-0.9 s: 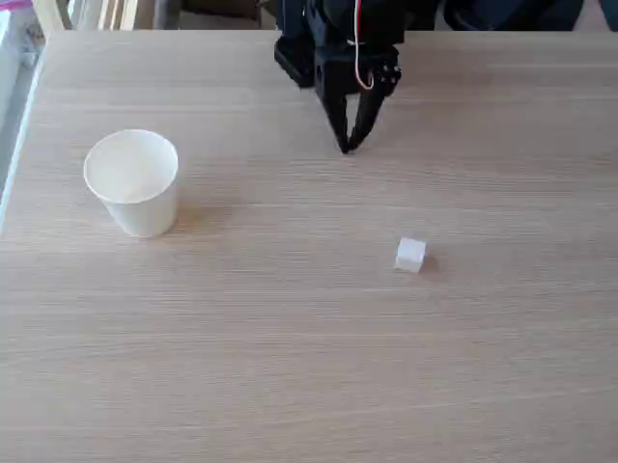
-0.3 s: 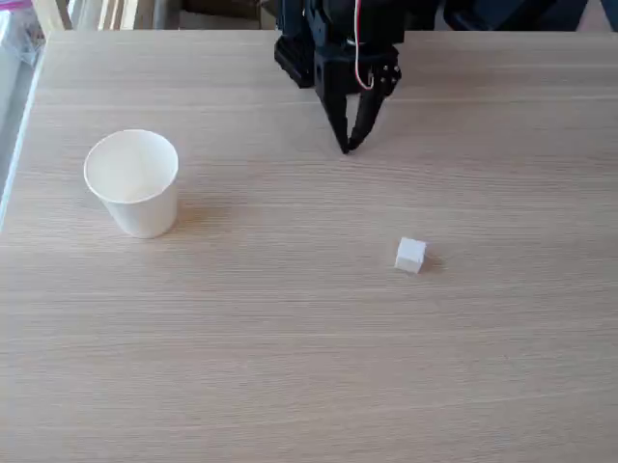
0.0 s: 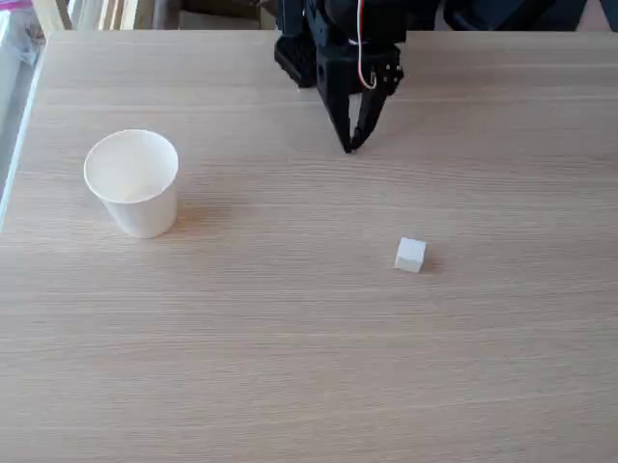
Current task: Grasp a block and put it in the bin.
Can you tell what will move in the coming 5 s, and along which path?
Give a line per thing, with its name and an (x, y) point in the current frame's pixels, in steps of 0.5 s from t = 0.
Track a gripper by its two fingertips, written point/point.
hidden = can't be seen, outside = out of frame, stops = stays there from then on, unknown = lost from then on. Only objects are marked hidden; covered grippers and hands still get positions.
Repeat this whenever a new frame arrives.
gripper: (350, 149)/(350, 149) (352, 149)/(352, 149) (368, 162)/(368, 162) (391, 149)/(391, 149) (391, 156)/(397, 157) (399, 194)/(442, 200) (407, 213)/(458, 220) (392, 232)/(443, 241) (393, 247)/(443, 256) (394, 253)/(435, 260) (390, 249)/(408, 252)

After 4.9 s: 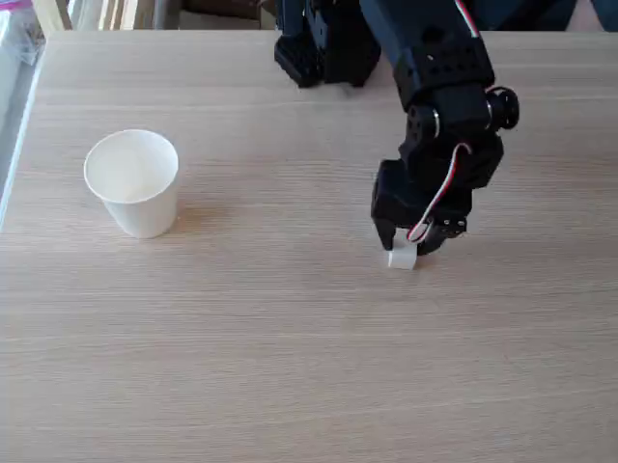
small white cube: (403, 253) (399, 239) (184, 195) hidden hidden hidden hidden hidden hidden hidden hidden
gripper: (391, 250)/(410, 253) (382, 237)/(403, 238) (189, 191)/(208, 200) (132, 146)/(147, 156) (133, 144)/(152, 158) (127, 145)/(148, 160) (183, 147)/(183, 147) (324, 160)/(324, 160) (366, 153)/(366, 153) (344, 152)/(344, 152) (347, 150)/(350, 150)

